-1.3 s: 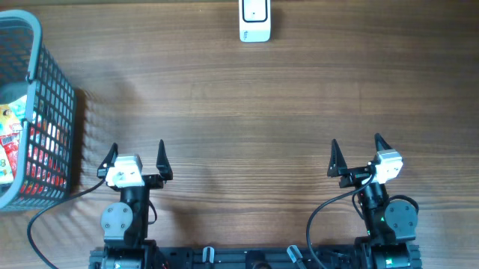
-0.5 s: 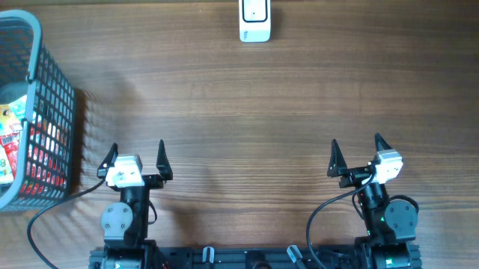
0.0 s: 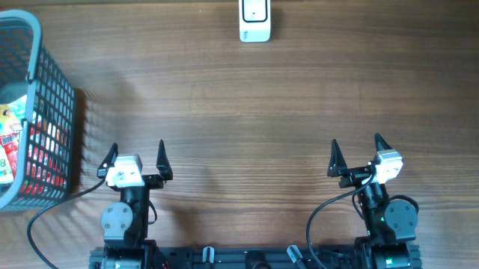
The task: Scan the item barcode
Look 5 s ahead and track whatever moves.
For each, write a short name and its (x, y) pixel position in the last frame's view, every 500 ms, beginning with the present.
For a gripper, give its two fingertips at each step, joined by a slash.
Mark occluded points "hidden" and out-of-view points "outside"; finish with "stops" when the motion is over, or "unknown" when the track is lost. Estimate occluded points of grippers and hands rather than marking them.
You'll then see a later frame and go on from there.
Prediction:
robot's left gripper: (118, 145)/(158, 141) (118, 145)/(158, 141) (118, 145)/(158, 141) (118, 145)/(158, 141) (118, 145)/(158, 141) (118, 145)/(158, 141) (118, 145)/(158, 141) (118, 145)/(158, 141) (177, 142)/(204, 169) (134, 118)/(178, 144) outside

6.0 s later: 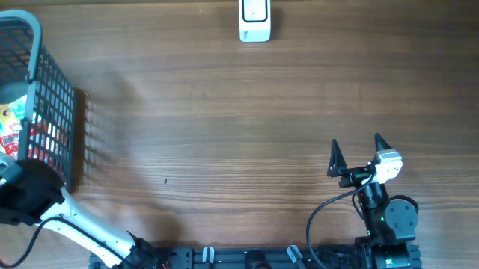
red snack bag: (31, 163) (31, 163) (31, 163) (31, 163) (24, 149) (10, 117) (42, 58) (173, 83) (223, 114) (232, 125) (232, 125)
small teal pack: (22, 108) (22, 108) (22, 108) (22, 108) (39, 109) (54, 110) stops
robot's left gripper: outside outside/(15, 123) (11, 164)/(36, 135) (11, 163)/(36, 133) (32, 156)/(32, 156) outside outside (177, 52)/(178, 52) (217, 100)/(240, 96) (131, 54)/(168, 37) outside

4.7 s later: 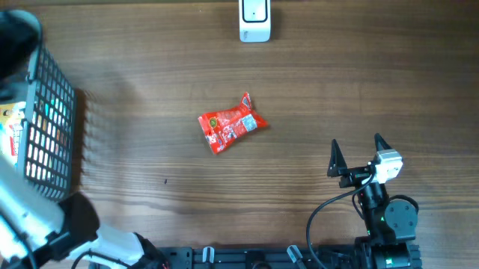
small orange pack: (51, 137) (51, 137) (51, 137) (49, 137) (37, 128) (31, 96) (132, 55) (210, 80) (239, 93) stops
robot's left gripper: (5, 72)/(38, 33) outside (21, 146)/(34, 117) (42, 153)/(57, 124) (57, 147)/(59, 143) outside (105, 40)/(105, 39) (216, 107)/(241, 105) (233, 100)/(234, 100) (240, 122)/(240, 122) (151, 35)/(187, 20)

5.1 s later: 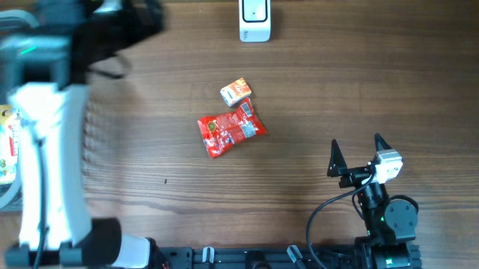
small teal pack: hidden (55, 110) (55, 110) (55, 110) hidden hidden hidden hidden (211, 101) (209, 103) (204, 107)
robot's left gripper: (117, 32)/(157, 12) outside (24, 119)/(41, 85) (41, 120)/(55, 94) (59, 120)/(64, 112) (30, 103)/(30, 101) (62, 54)/(62, 53) (214, 111)/(223, 109) (191, 89)/(217, 81) (219, 96)/(220, 95) (221, 105)/(221, 105)

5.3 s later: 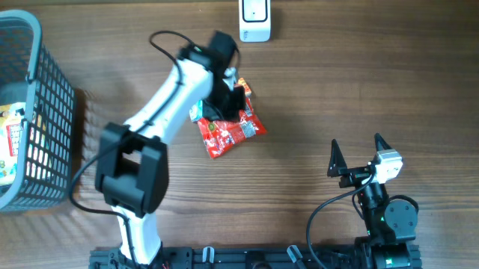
red snack bag: (231, 129) (228, 124) (227, 120) (227, 119) (228, 119) (233, 121) stops
small teal pack: (201, 109) (200, 99) hidden (200, 96) hidden hidden (200, 96) stops
robot's left gripper: (238, 121)/(238, 121) (220, 138)/(220, 138) (232, 94)/(232, 94) (234, 113)/(234, 112) (216, 96)/(218, 96) (219, 118)/(219, 118) (243, 105)/(243, 105) (234, 96)/(235, 96) (54, 36)/(98, 3) outside outside/(4, 110)

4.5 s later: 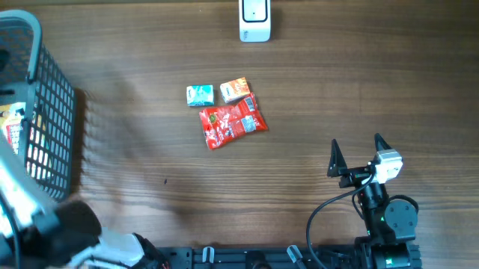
pale yellow snack bag: (15, 143) (15, 143) (15, 143) (14, 136) (12, 129) (11, 121) (82, 62) (177, 84) (206, 126) (193, 131) (192, 131)
robot's left gripper: outside outside/(4, 110) (16, 145)/(40, 114) (25, 155)/(50, 129) (30, 142)/(32, 140) (15, 117)/(15, 117) (15, 30)/(15, 30) (197, 79)/(197, 79) (207, 115)/(241, 112) (103, 84)/(146, 61) (58, 119)/(101, 86)

